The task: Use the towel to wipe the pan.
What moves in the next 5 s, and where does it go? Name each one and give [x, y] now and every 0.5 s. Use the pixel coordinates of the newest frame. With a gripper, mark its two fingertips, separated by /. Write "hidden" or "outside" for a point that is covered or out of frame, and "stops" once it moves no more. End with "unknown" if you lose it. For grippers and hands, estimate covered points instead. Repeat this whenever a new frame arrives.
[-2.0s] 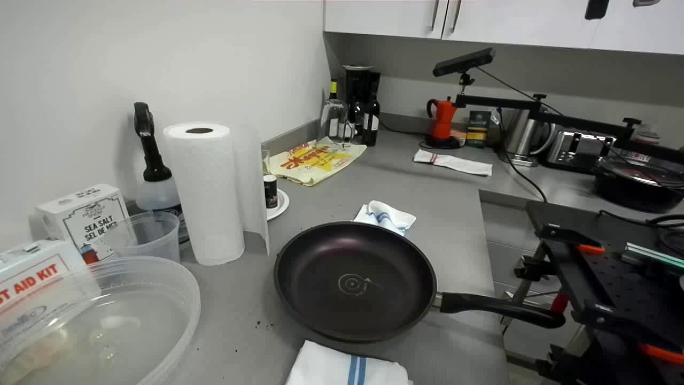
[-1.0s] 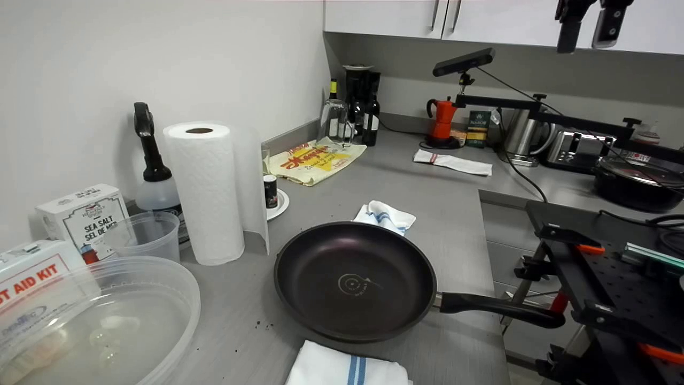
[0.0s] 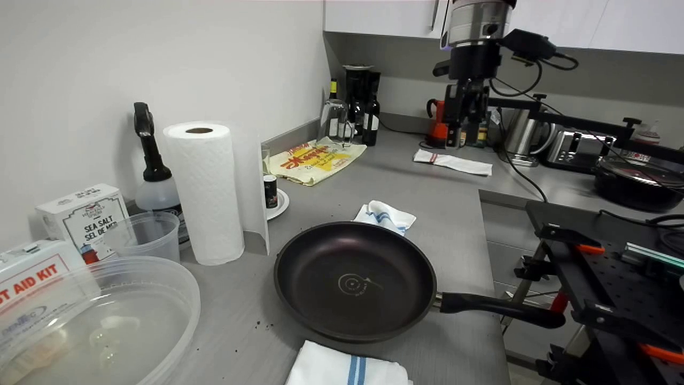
gripper: [470, 143]/[452, 150] [431, 149]/[406, 153] [413, 155]/[387, 159] [406, 173]/[380, 178] [405, 190]/[377, 194] [404, 204]/[375, 208] [403, 214]/[374, 219] [397, 221]/[368, 226] [390, 223]/[372, 226] [387, 224]/[376, 225] [392, 220]/[369, 224]

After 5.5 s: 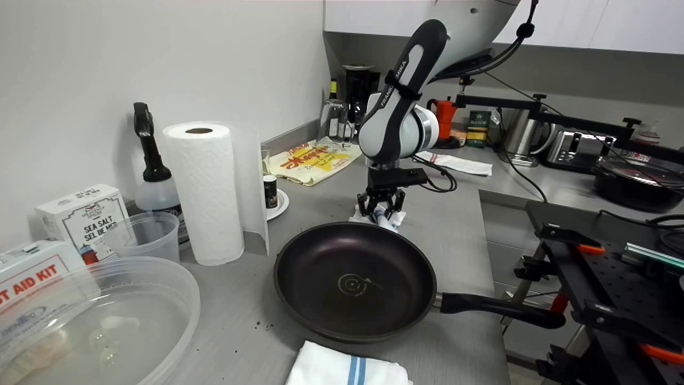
white towel with blue stripes: [378, 218] [375, 219] [373, 218] [373, 218] [373, 213] [372, 205] [374, 198] [380, 196] [390, 220] [394, 245] [388, 249]
gripper: [385, 223]/[376, 224] [381, 224]/[381, 224] [386, 219]/[371, 222] [382, 220]/[374, 221] [379, 221]/[376, 221] [378, 217]/[376, 217] [380, 183]/[377, 183] [385, 177]/[382, 177] [391, 214]/[389, 216] [398, 234]/[396, 237] [389, 238]/[387, 241]

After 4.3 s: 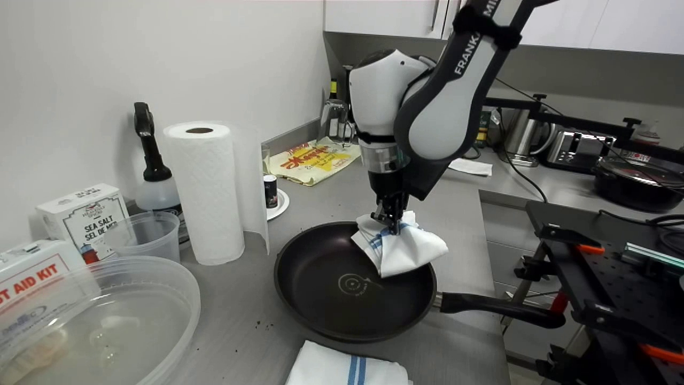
white towel with blue stripes: [397, 244] [390, 248] [385, 251] [380, 253] [371, 265] [358, 286] [347, 303] [340, 307] [355, 270] [374, 223] [393, 182]
gripper: [396, 230]/[394, 232] [393, 237]/[391, 240] [384, 241]/[383, 243] [381, 245]/[379, 248] [373, 256]/[371, 259] [359, 278]/[356, 281] [350, 295]/[346, 298] [338, 313]/[334, 316] [325, 303]/[321, 305] [355, 223]/[352, 225] [395, 175]/[392, 176]

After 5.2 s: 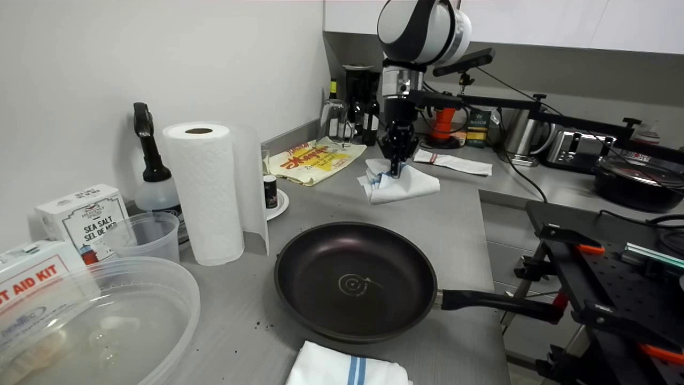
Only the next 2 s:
white towel with blue stripes: [398, 182] [399, 199] [398, 211] [396, 216] [398, 221]
gripper: [399, 177]/[397, 178] [406, 195]/[404, 196] [401, 207]/[399, 208] [400, 212]/[397, 212] [407, 211]/[396, 214]

